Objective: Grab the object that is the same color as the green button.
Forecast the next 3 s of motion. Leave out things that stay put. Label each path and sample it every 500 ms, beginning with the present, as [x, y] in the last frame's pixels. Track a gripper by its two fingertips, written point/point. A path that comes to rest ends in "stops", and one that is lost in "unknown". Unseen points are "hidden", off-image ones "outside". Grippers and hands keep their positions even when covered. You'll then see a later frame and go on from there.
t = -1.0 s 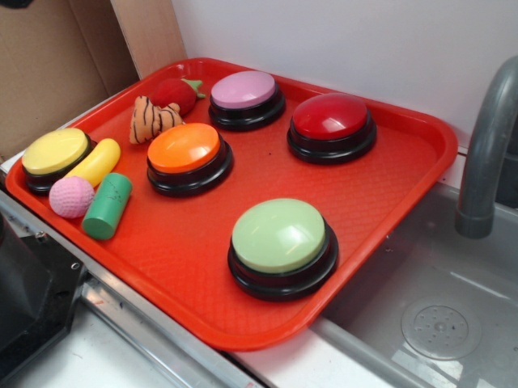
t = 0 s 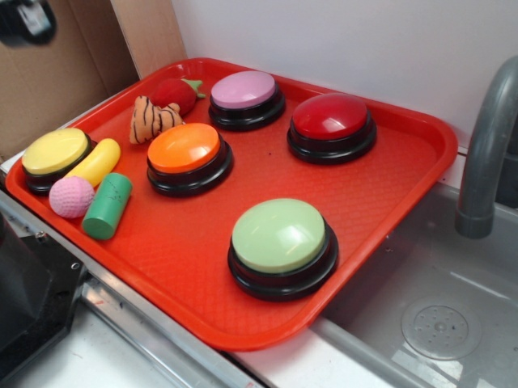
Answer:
green cylinder: [107, 206] [107, 206] [107, 206] [107, 206] [111, 205] [108, 184] [96, 150]
robot's right gripper: outside/[47, 45] [31, 146]/[97, 138] [63, 209]/[129, 202] [82, 224]/[146, 217] [100, 222]/[154, 219] [107, 224]/[151, 221] [93, 157]/[139, 156]

